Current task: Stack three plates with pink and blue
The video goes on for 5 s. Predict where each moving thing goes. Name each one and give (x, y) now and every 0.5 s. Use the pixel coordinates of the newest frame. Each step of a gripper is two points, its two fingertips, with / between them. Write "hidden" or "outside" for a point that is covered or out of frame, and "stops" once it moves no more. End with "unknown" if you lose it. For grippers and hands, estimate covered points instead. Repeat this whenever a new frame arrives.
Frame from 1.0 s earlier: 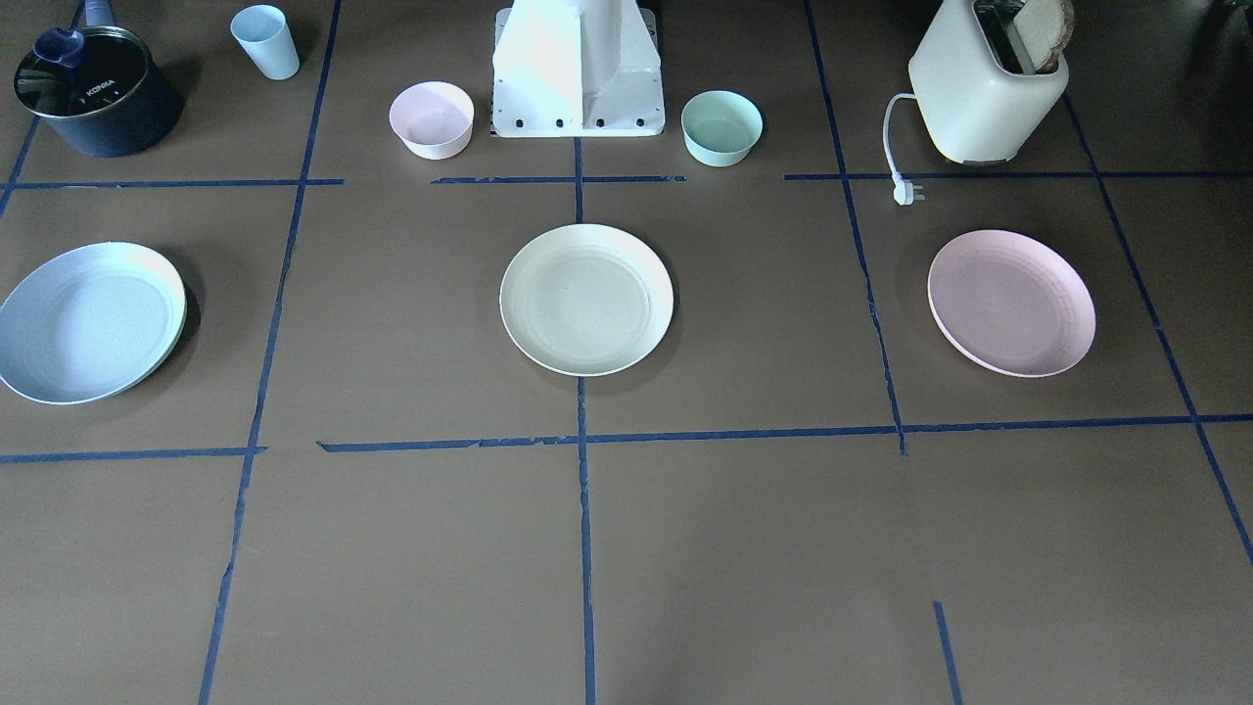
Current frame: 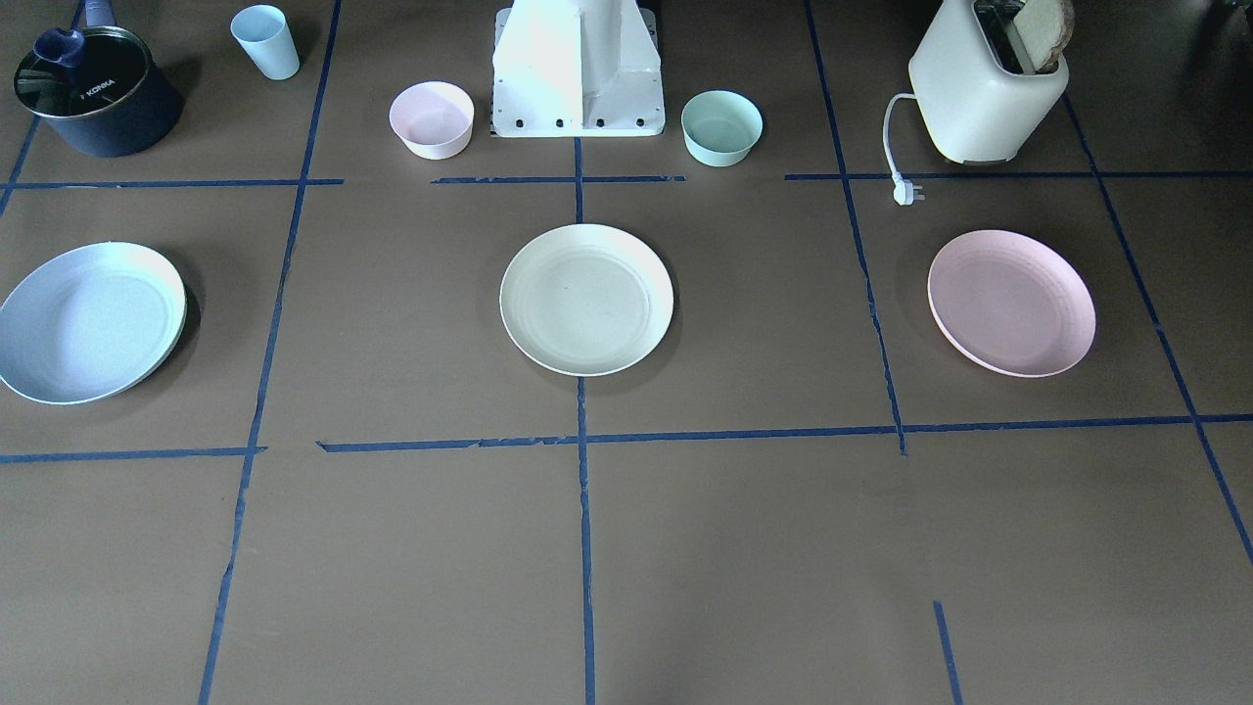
pink plate: (1010, 304) (1010, 304) (1003, 307) (981, 319) (959, 330) (837, 312) (699, 289) (650, 292) (601, 295) (583, 296) (583, 296)
robot's left gripper: outside outside/(1214, 271) (1156, 307)/(1101, 310) (1111, 311)/(1067, 311) (1072, 323)/(1068, 323) (941, 333)/(939, 332) (726, 296)/(724, 295) (671, 290)/(659, 285) (738, 311)/(678, 290) (768, 323)/(706, 304) (771, 324)/(709, 305)
robot's right gripper: outside outside outside outside outside outside outside outside outside (22, 334)/outside (5, 338)/outside

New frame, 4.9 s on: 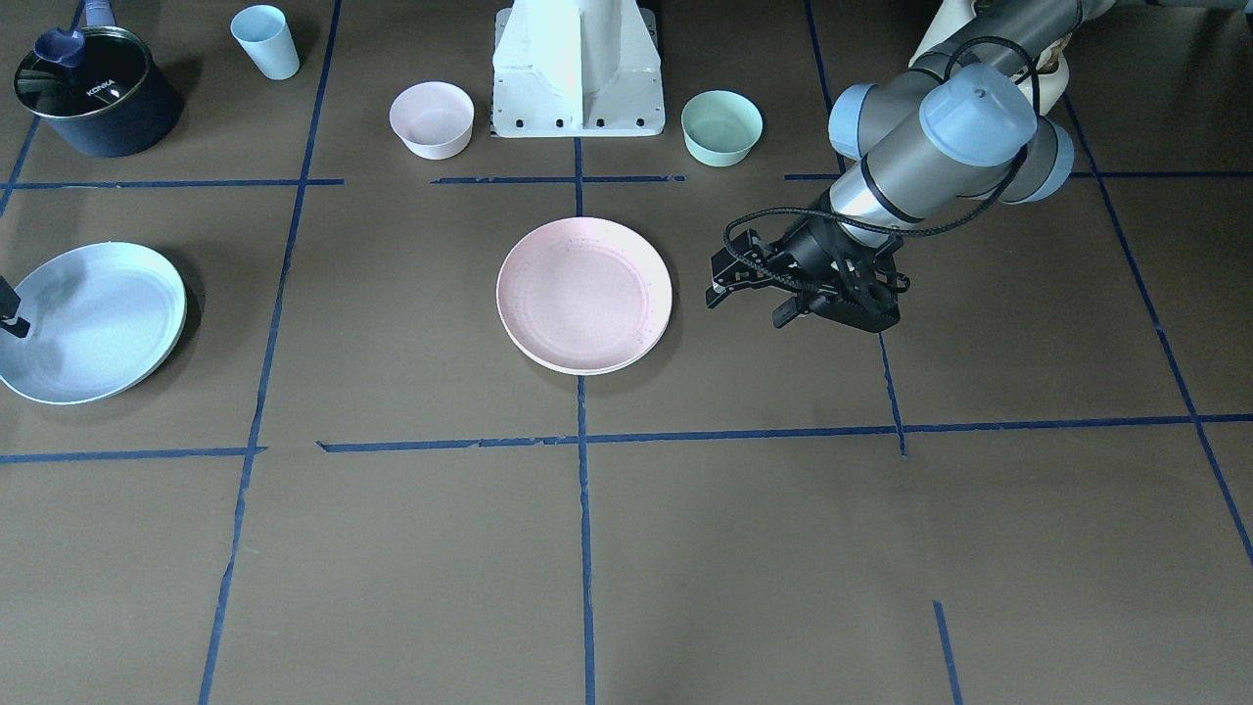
light blue plate: (90, 323) (127, 327) (327, 292) (548, 253) (572, 270) (579, 283) (581, 288) stops
robot's left gripper: (770, 324)/(708, 305) (774, 324)/(711, 304) (776, 318)/(713, 298) (779, 319)/(716, 299) (778, 319)/(715, 299) (790, 323)/(728, 305) (961, 355)/(898, 338) (1223, 354)/(1144, 332) outside outside outside
robot's right gripper: (14, 335)/outside (19, 340)/(14, 341) (250, 305)/(247, 306) (463, 278)/(460, 279) (490, 280)/(487, 281) (505, 281)/(468, 290) (317, 316)/(247, 323) outside outside stops

